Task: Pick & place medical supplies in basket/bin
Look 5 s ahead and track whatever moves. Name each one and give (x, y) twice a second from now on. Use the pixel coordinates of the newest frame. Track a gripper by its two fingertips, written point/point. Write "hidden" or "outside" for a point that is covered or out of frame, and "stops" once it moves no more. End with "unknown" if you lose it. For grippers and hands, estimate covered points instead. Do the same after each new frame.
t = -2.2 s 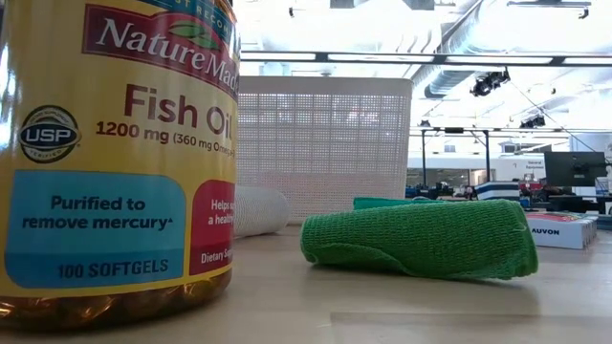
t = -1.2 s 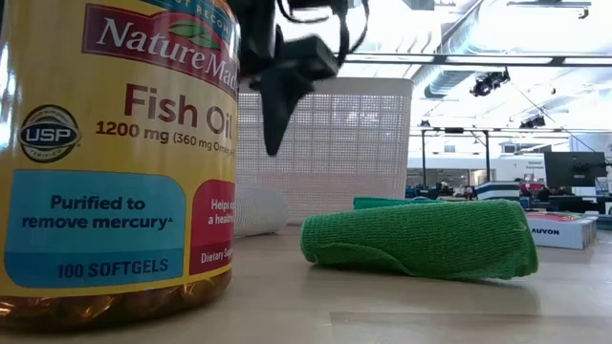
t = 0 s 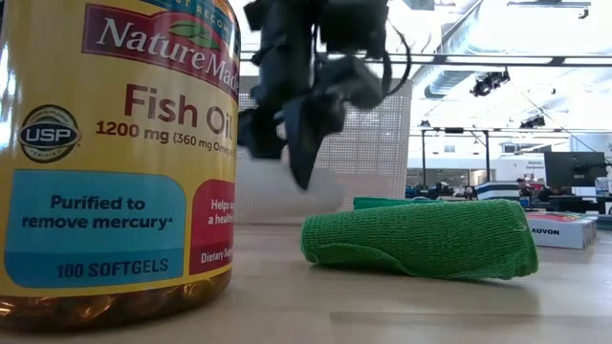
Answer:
white bandage roll: (281, 189) (325, 28) (302, 30) hidden hidden hidden hidden hidden hidden hidden hidden
robot's left gripper: (275, 168)/(301, 160) (330, 8)/outside (315, 25)/(320, 19) (325, 78)/(328, 77) (339, 120)/(342, 121) (338, 132)/(343, 135) (337, 130)/(346, 136) (322, 107)/(332, 111) (362, 39)/(369, 32) (419, 28)/(426, 12) (406, 87)/(420, 62)

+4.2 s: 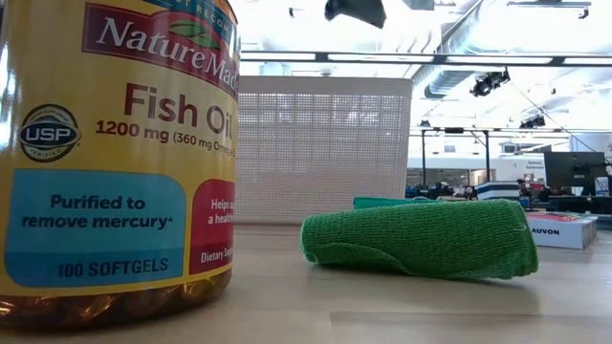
teal bandage roll: (405, 218) (405, 218) (405, 218) (405, 218) (407, 216) (408, 215) (406, 215) (399, 218) (396, 217) (392, 217) (383, 88)
robot's left gripper: (383, 9)/outside (422, 66)/(432, 48) (399, 110)/(416, 84) (398, 147)/(408, 139) (396, 182)/(402, 179) (393, 190)/(399, 190) (402, 145)/(403, 143) (415, 92)/(420, 81) (399, 191)/(412, 176) (382, 209)/(391, 208) (376, 84)/(380, 76)

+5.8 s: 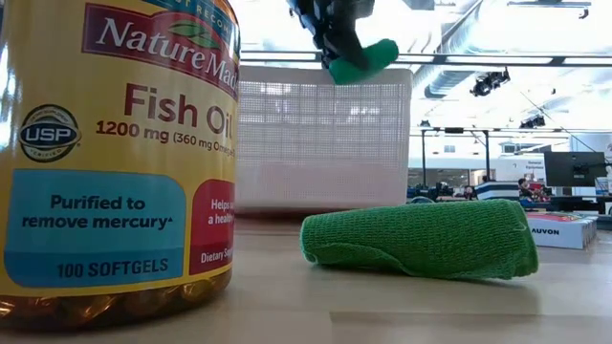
teal bandage roll: (363, 62) (356, 57) (355, 38) hidden hidden hidden hidden hidden hidden hidden hidden
robot's left gripper: (363, 65)/(364, 59) (353, 73)/(351, 64) (358, 44)/(358, 39) (339, 147)/(341, 148) (350, 145)/(353, 146) (343, 146)/(351, 153) (342, 144)/(349, 151) (348, 134)/(353, 141) (344, 135)/(350, 142) (375, 126)/(381, 128) (361, 149)/(363, 150)

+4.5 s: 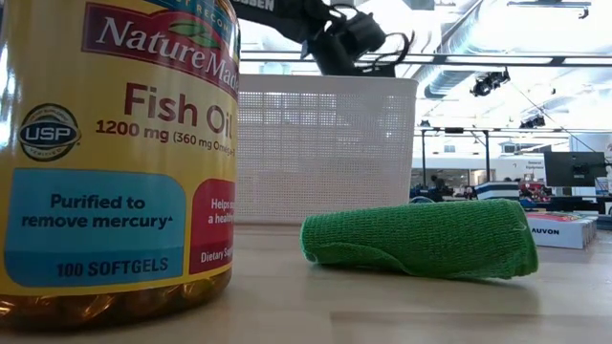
robot's left gripper: (374, 128)/(380, 130) (361, 149)/(363, 150) (360, 143)/(362, 144) (361, 141)/(364, 142) (362, 130)/(365, 131) (354, 89)/(357, 89) (341, 32)/(344, 29) outside outside outside outside
robot's right gripper: outside outside outside outside outside outside (528, 38)/(508, 68) (583, 130)/(529, 147) (578, 183)/(514, 181) (592, 221)/(524, 211) (567, 229)/(504, 218)

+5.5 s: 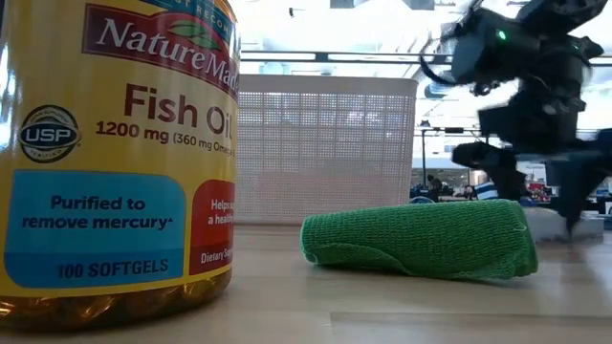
flat white AUVON box: (541, 224) (445, 110) (365, 8) (318, 31) hidden hidden hidden hidden hidden hidden hidden
robot's right gripper: (544, 234)/(504, 228) (436, 96)/(415, 111) outside (304, 45)/(310, 52) (317, 117)/(322, 122) (323, 129)/(326, 135) (325, 151)/(327, 158) (329, 152)/(330, 160) (333, 144)/(334, 152) (337, 130)/(341, 135) (345, 74)/(356, 85)

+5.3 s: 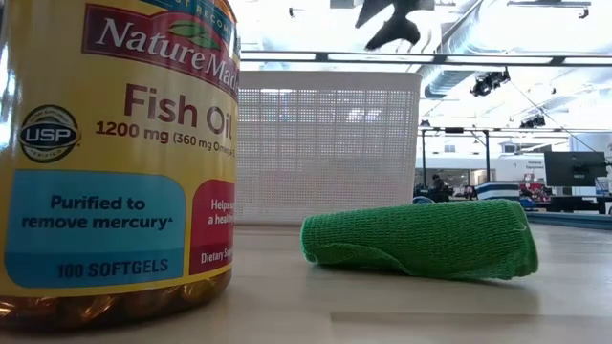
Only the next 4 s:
green bandage roll: (421, 240) (421, 240) (421, 240) (421, 240) (421, 240) (421, 240) (440, 121) (388, 23) hidden
robot's left gripper: outside outside outside (427, 46)/outside (403, 171)/(424, 126) (390, 229)/(406, 223) (429, 125)/(434, 118) outside (318, 61)/(317, 59)
robot's right gripper: (356, 27)/(367, 47) outside outside outside outside outside outside outside outside

